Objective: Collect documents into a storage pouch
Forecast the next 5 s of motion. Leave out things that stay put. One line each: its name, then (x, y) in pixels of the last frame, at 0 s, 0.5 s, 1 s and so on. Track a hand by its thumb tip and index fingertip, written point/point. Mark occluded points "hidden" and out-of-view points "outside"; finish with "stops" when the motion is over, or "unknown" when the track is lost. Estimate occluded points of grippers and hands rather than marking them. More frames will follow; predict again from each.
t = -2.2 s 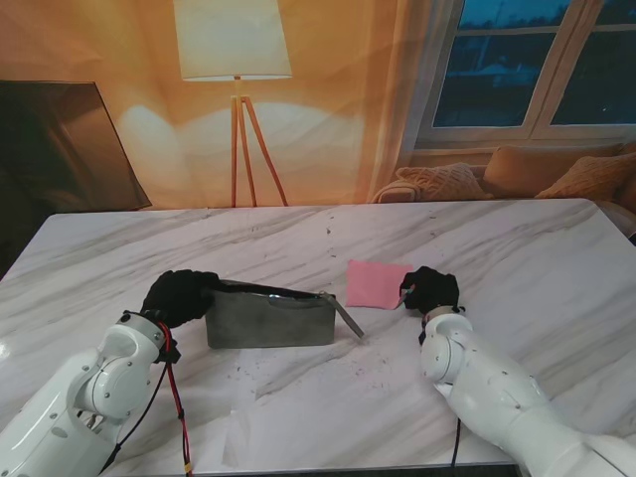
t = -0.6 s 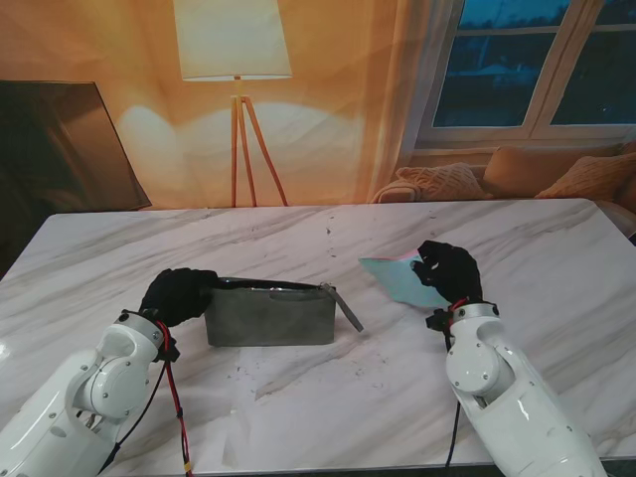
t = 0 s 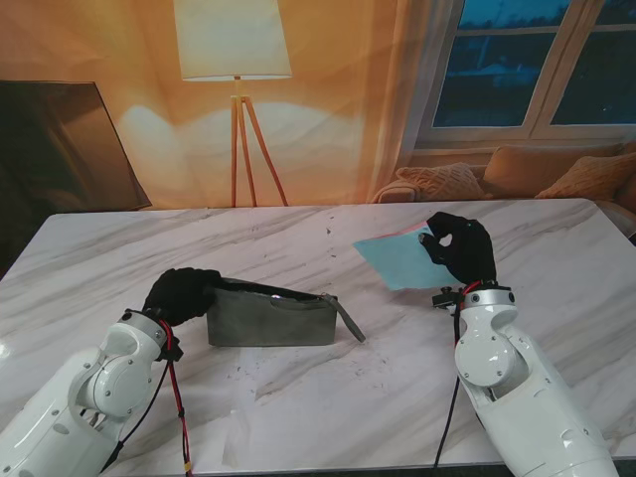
pink and blue paper sheets: (406, 259) (394, 234) (361, 231) (326, 242) (311, 254) (308, 256) (310, 255) (307, 263) (297, 270) (291, 275) (292, 281)
left robot hand: (214, 293)/(226, 283) (218, 291)/(230, 281) (226, 289)/(236, 279) stops
right robot hand: (420, 236)/(429, 224) (413, 209)/(422, 196) (382, 205)/(392, 191) (347, 216)/(357, 201) (329, 227)/(339, 212) (324, 229)/(333, 214) (326, 229)/(334, 215) (323, 236)/(330, 222) (311, 244)/(318, 230) (301, 247)/(308, 234) (305, 255)/(311, 242)

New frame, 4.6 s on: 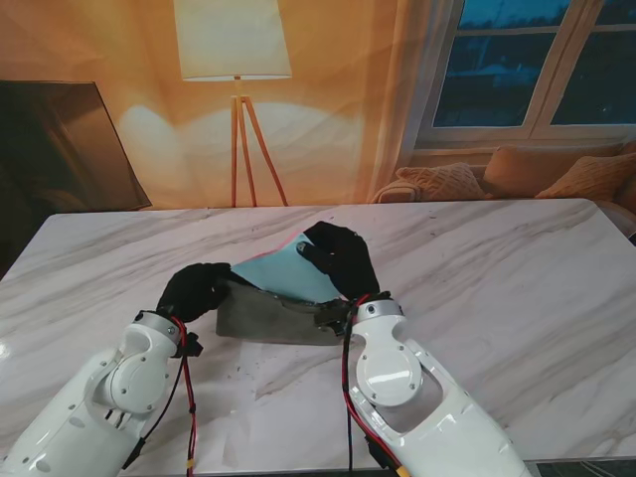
pink and blue paper sheets: (290, 275) (293, 282) (295, 282) (298, 280) (299, 277) (303, 278) (309, 269) (303, 268) (287, 272) (279, 276) (282, 284)
left robot hand: (229, 289)/(240, 278) (225, 289)/(237, 278) (225, 289)/(238, 277) (226, 288)/(239, 277) (226, 289)/(240, 277) (227, 289)/(241, 277) (232, 288)/(246, 277) (241, 286)/(254, 276) (240, 287)/(252, 277) (235, 289)/(248, 279) (230, 293)/(243, 282)
right robot hand: (300, 246)/(307, 235) (307, 257)/(312, 244) (317, 258)/(320, 242) (325, 259)/(323, 241) (326, 262)/(319, 244) (329, 264)/(321, 251) (327, 255)/(321, 242) (321, 253)/(315, 238) (307, 259)/(301, 245) (300, 264)/(294, 250) (307, 269)/(300, 256)

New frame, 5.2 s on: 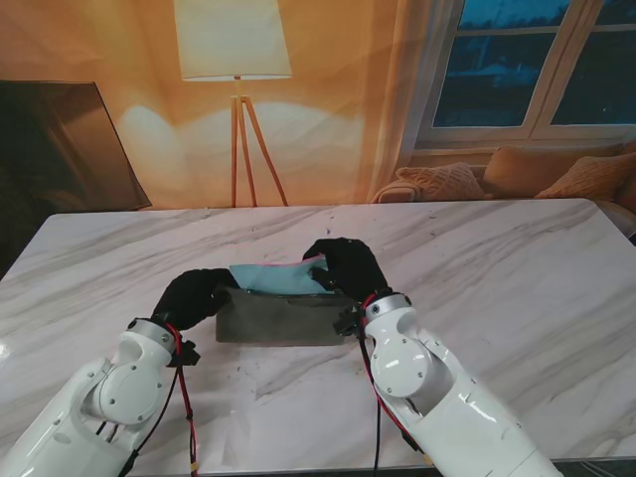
pink and blue paper sheets: (283, 289) (284, 305) (285, 315) (285, 317) (285, 317) (285, 317) hidden (285, 318) stops
right robot hand: (311, 272)/(304, 259) (318, 286)/(312, 274) (318, 283)/(313, 274) (316, 292)/(319, 285) (324, 297)/(325, 289) (325, 299)/(327, 290) (329, 305)/(329, 291) (346, 291)/(342, 276) (352, 300)/(348, 286) (356, 314)/(350, 297) (358, 326)/(349, 302)

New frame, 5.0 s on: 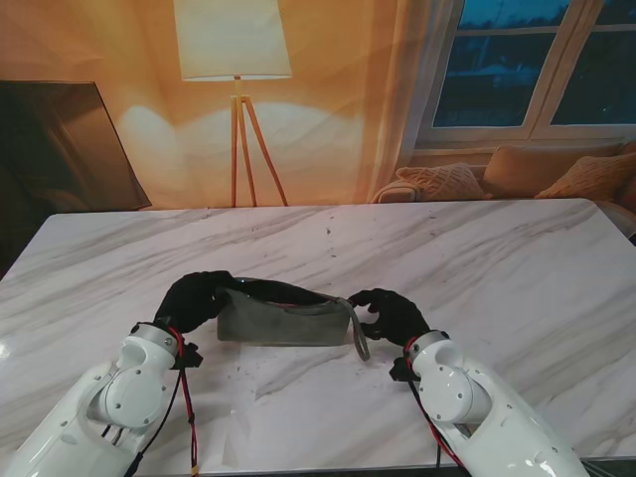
gray zippered pouch: (284, 314) (284, 314) (283, 316) (290, 316) (305, 306) (318, 302) (321, 301) (315, 303) (310, 305) stops
left robot hand: (230, 297)/(242, 285) (231, 297)/(243, 285) (232, 299)/(243, 287) (235, 299)/(246, 285) (240, 293)/(251, 270) (245, 283)/(254, 254) (267, 290)/(275, 268) (302, 306)/(309, 291) (321, 326)/(337, 308) (328, 338)/(351, 319) (335, 342)/(356, 323)
right robot hand: (358, 326)/(349, 302) (346, 331)/(339, 301) (339, 326)/(333, 301) (344, 318)/(342, 293) (360, 307)/(360, 281) (374, 304)/(375, 278) (377, 306)/(378, 280) (372, 308)/(374, 283) (366, 311)/(368, 286) stops

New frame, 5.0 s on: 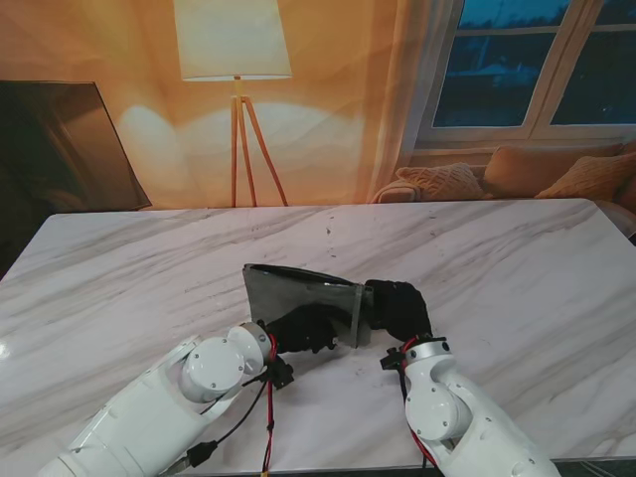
left robot hand: (335, 342)/(356, 323) (344, 349)/(368, 339) (336, 364)/(354, 366) (326, 355)/(325, 341) (314, 323)/(305, 307) (299, 307)/(290, 292) (285, 292)/(275, 278) (279, 290)/(269, 277) (289, 296)/(280, 282) (273, 296)/(263, 281) (258, 289)/(248, 274)

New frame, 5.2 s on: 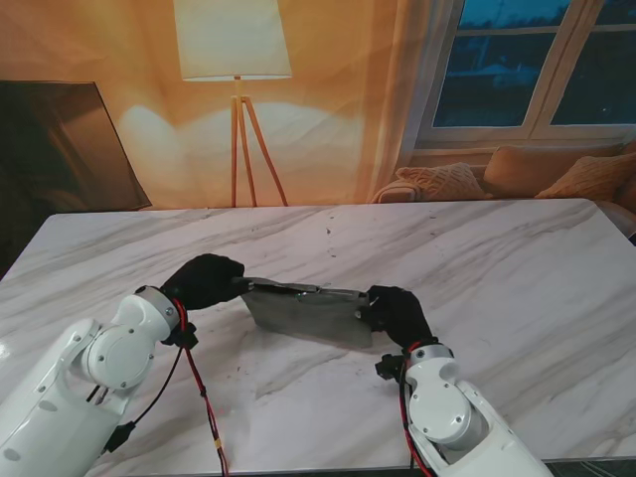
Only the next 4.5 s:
left robot hand: (252, 286)/(242, 271) (219, 284)/(208, 271) (195, 282)/(183, 270) (181, 283)/(170, 270) (191, 289)/(186, 266) (200, 295)/(202, 263) (207, 299)/(214, 261) (214, 299)/(222, 259) (221, 300)/(230, 254) (230, 302)/(237, 264)

